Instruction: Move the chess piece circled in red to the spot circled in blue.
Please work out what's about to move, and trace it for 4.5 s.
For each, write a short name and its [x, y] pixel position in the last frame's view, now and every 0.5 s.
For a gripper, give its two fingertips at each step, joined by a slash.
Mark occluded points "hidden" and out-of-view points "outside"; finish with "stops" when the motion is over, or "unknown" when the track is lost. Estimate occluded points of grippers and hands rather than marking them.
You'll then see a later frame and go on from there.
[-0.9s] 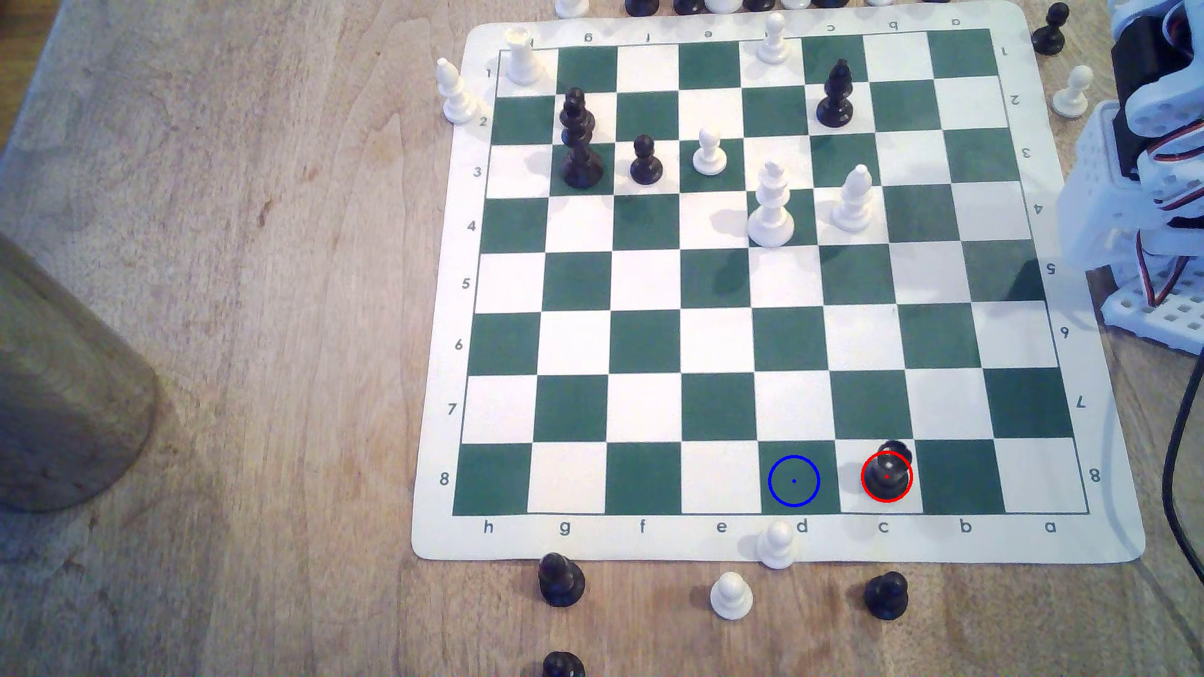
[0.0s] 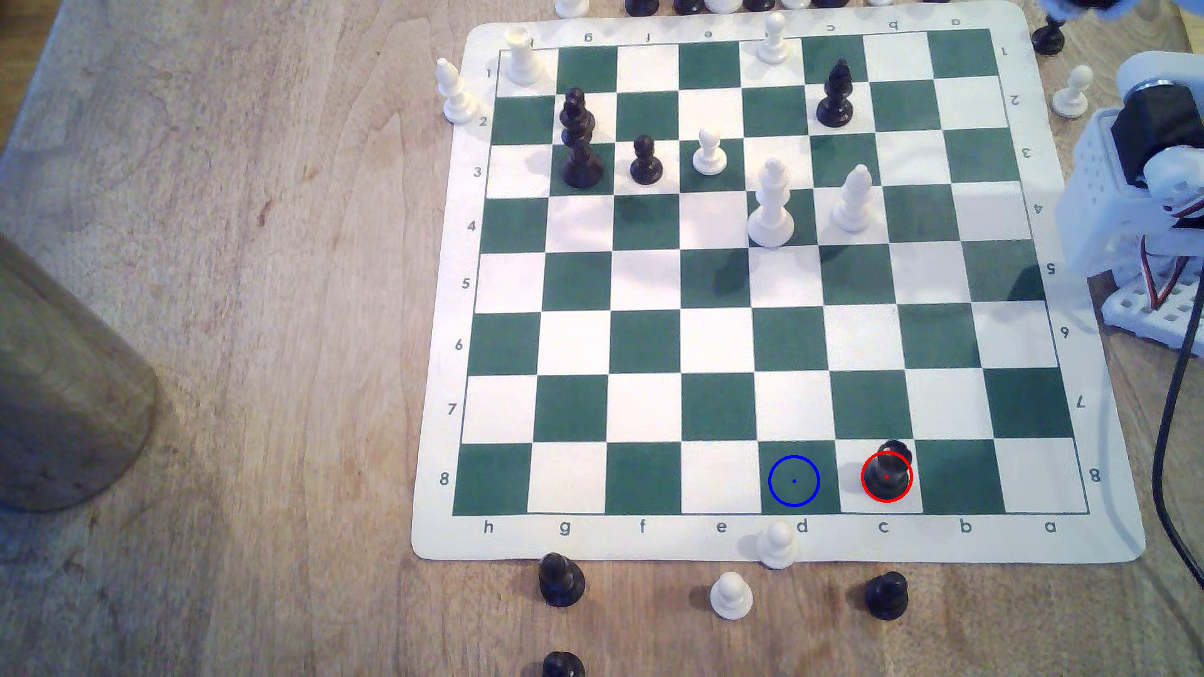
black chess piece: [888, 470] [888, 470] [888, 470] [888, 470] [888, 470] [888, 468] [880, 465] [843, 460] [810, 461] [794, 468]
gripper: outside [850, 66]/[850, 66] [914, 321]/[888, 285] [921, 418]/[890, 380] [909, 465]/[889, 441] [888, 476]/[870, 452] [891, 482]/[880, 468] [874, 464]/[864, 450] [811, 483]/[803, 469] [795, 481]/[788, 466]

